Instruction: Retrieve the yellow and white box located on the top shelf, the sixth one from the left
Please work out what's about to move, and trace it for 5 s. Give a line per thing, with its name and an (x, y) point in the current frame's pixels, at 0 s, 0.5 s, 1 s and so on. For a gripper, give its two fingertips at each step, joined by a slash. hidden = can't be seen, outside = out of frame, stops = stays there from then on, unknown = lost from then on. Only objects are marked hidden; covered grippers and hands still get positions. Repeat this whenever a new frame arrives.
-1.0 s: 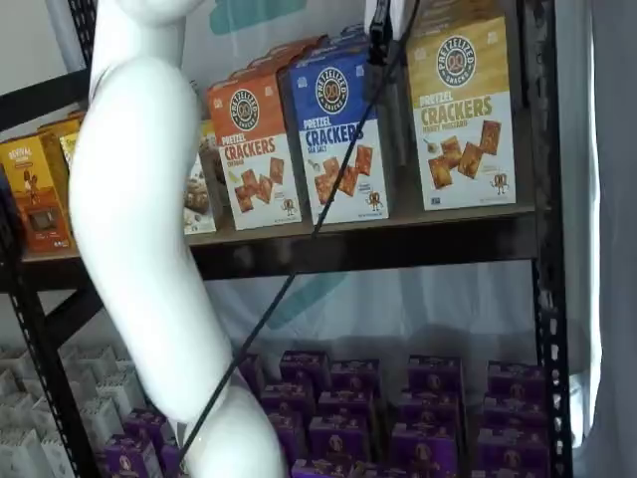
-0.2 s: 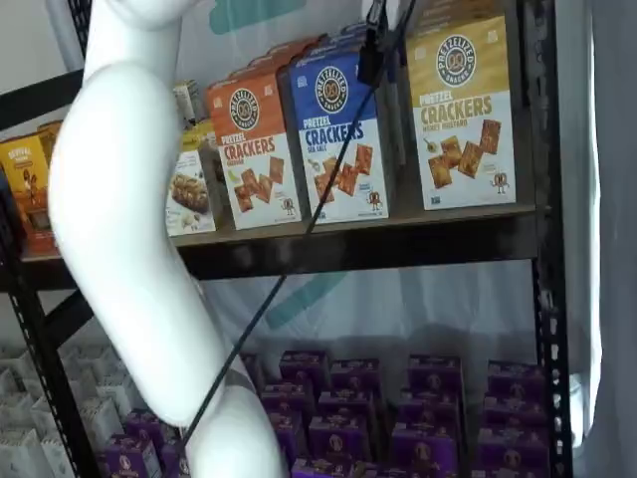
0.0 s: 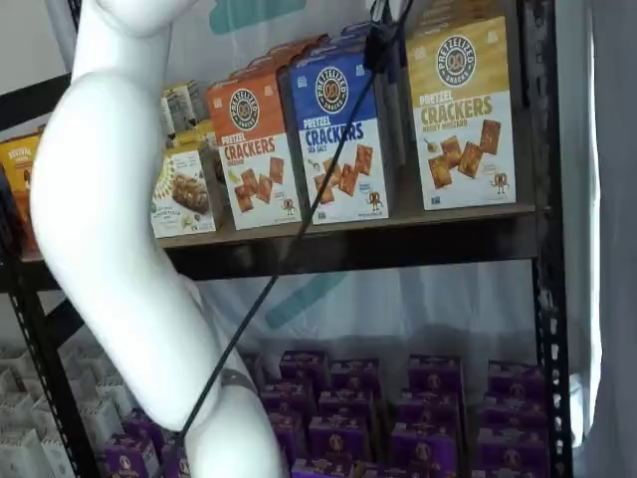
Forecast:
yellow and white cracker box: (463, 116) (463, 116) (463, 116) (463, 117) (463, 117) (463, 118) (463, 118) (463, 118) (461, 120) (452, 125) (446, 128)
gripper: (376, 66)/(392, 20) (408, 57)/(415, 8) (422, 62)/(427, 18) (434, 68)/(437, 32) (439, 71)/(441, 43) (439, 72)/(441, 46) (439, 71)/(441, 50) (440, 70)/(441, 51) (439, 67)/(441, 50) (432, 69)/(434, 52) (409, 81)/(413, 63)

